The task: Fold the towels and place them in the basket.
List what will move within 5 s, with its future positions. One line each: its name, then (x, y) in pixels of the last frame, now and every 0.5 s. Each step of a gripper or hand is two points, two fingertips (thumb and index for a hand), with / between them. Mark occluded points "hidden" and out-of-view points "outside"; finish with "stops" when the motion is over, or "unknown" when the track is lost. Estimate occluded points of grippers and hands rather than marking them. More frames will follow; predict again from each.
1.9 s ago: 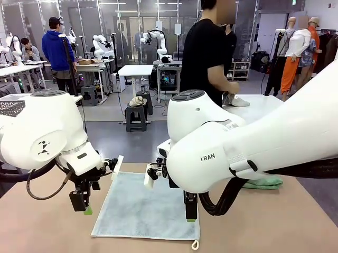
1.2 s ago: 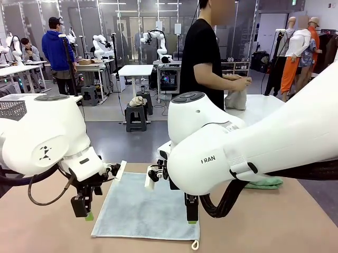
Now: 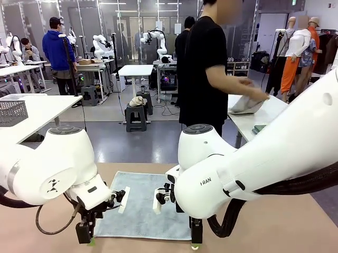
beige towel: (248, 102) (260, 98) (255, 113) (254, 113) (253, 112) (255, 111) (257, 111) (257, 112) (257, 112) (257, 111) (257, 109)
hand on the left: (266, 96)/(268, 99) (266, 93)/(266, 97) (247, 116)/(244, 121) (241, 116)/(239, 122) (247, 111)/(244, 116) (263, 107)/(261, 112) (274, 109)/(271, 115) (274, 111)/(271, 117) (259, 111)/(256, 116) (243, 111)/(240, 116) (239, 113)/(236, 118)
hand on the right: (249, 81)/(252, 84) outside outside (231, 101)/(233, 105) outside outside (246, 101)/(249, 103) outside outside (246, 101)/(250, 103) (247, 97)/(253, 99)
robot's left gripper: (92, 246)/(101, 220) (96, 247)/(104, 222) (96, 247)/(104, 221) (96, 247)/(105, 221) (96, 247)/(104, 222) (95, 248)/(104, 223) (96, 248)/(105, 223) (99, 243)/(105, 228) (104, 234)/(104, 232) stops
robot's right gripper: (193, 222)/(194, 247) (193, 223)/(193, 249) (195, 228)/outside (194, 230)/outside (193, 230)/outside (193, 229)/outside (193, 230)/outside (193, 235)/outside (192, 240)/(192, 246) (191, 239)/(191, 241) (192, 234)/(192, 235)

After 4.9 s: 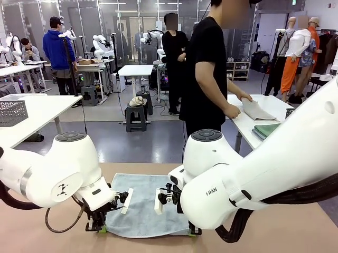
light blue towel: (151, 206) (151, 206) (150, 204) (150, 199) (151, 196) (151, 196) (150, 196) (150, 195) (151, 193) (152, 191) (151, 189)
hand on the left: (239, 113)/(236, 118) (238, 114)/(235, 120) (237, 118)/(233, 123) (235, 121)/(232, 125) outside (259, 116)/(262, 118) (259, 114)/(264, 116) outside outside outside outside
hand on the right: (246, 99)/(252, 101) (252, 89)/(258, 91) (260, 99)/(267, 100) (261, 110)/(268, 111) (259, 113)/(265, 114) outside outside outside outside outside outside
robot's left gripper: (104, 233)/(104, 232) (104, 233)/(104, 232) (104, 229)/(104, 228) (103, 214)/(103, 213) (103, 208)/(103, 208) (103, 208)/(104, 208) (106, 205)/(106, 204) (112, 196)/(112, 196) (114, 186)/(114, 186) (120, 180)/(121, 180) (119, 181)/(119, 181)
robot's right gripper: (191, 234)/(192, 236) (192, 234)/(192, 236) (188, 229)/(189, 231) (185, 207)/(185, 209) (187, 197)/(188, 198) (188, 197)/(188, 198) (185, 191)/(185, 193) (180, 185)/(180, 187) (184, 178)/(184, 179) stops

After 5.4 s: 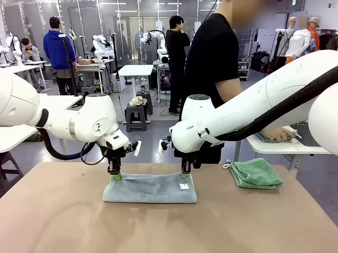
dark gray plastic basket: (316, 128) (316, 128) (316, 128) (316, 128) (316, 128) (313, 126) (298, 117) hidden hidden hidden hidden
hand on the left: (287, 132)/(292, 137) (280, 135)/(278, 141) (225, 145)/(221, 149) outside (226, 145)/(221, 150) (219, 148)/(216, 153) outside outside outside outside (277, 140)/(272, 144)
robot's left gripper: (119, 180)/(119, 180) (118, 179)/(118, 179) (118, 180)/(119, 177) (117, 180)/(119, 171) (110, 166)/(113, 156) (81, 152)/(86, 142) (65, 157)/(75, 143) (60, 160)/(72, 146) (61, 157)/(72, 143) stops
robot's right gripper: (184, 176)/(184, 176) (186, 176)/(186, 177) (188, 173)/(187, 178) (188, 167)/(186, 179) (195, 156)/(192, 169) (228, 163)/(220, 173) (229, 163)/(221, 173) (235, 175)/(213, 175) (222, 186)/(196, 176) (220, 187)/(194, 177) (214, 188)/(189, 178)

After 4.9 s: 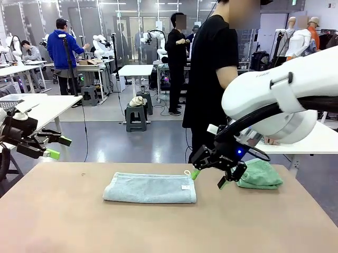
light blue towel: (151, 188) (151, 188) (151, 188) (151, 188) (151, 188) (151, 188) (151, 188) (151, 188) (152, 188) (152, 188) (160, 188)
hand on the left: (277, 141)/(273, 144) (276, 138)/(271, 142) outside outside outside (283, 69)/(285, 74) outside outside outside outside outside
robot's right gripper: (218, 188)/(193, 178) (196, 189)/(172, 179) (197, 188)/(174, 182) (199, 181)/(177, 176) (198, 187)/(177, 183) (200, 189)/(179, 186) (200, 190)/(180, 187) (195, 192)/(185, 191) (191, 191)/(189, 190) (190, 190)/(188, 190) (197, 188)/(196, 188)

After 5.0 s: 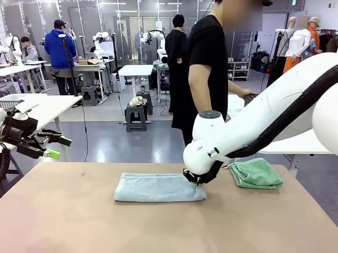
light blue towel: (160, 188) (171, 186) (175, 185) (165, 187) (159, 191) (154, 191) stops
hand on the left: outside (206, 137)/(200, 141) outside outside outside outside outside outside outside outside (169, 136)/(165, 141)
hand on the right: (248, 96)/(256, 94) (237, 102)/(243, 101) outside outside outside outside outside outside outside outside outside
robot's right gripper: (197, 188)/(196, 188) (212, 186)/(210, 185) (210, 174)/(209, 174) (193, 164)/(191, 164) (164, 179)/(162, 179) (142, 181)/(141, 181) (143, 178)/(142, 177) (145, 175)/(143, 174) (149, 176)/(139, 169) (155, 173)/(143, 166) (172, 185)/(158, 175)

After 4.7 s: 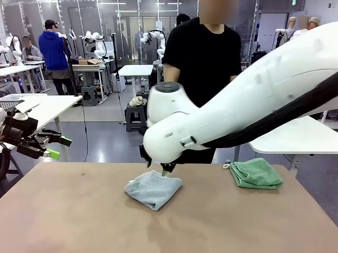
hand on the left: outside (169, 136)/(165, 141) (157, 137)/(154, 143) (156, 141)/(154, 147) (157, 142)/(155, 147) (160, 142)/(158, 147) (162, 141)/(160, 147) stops
robot's right gripper: (163, 174)/(149, 166) (175, 193)/(161, 182) (178, 198)/(164, 187) (178, 198)/(164, 187) (178, 198)/(164, 187) (178, 196)/(164, 185) (178, 197)/(166, 186) (178, 197)/(166, 187) (174, 195)/(165, 187) (171, 192)/(170, 191) (170, 191)/(169, 191)

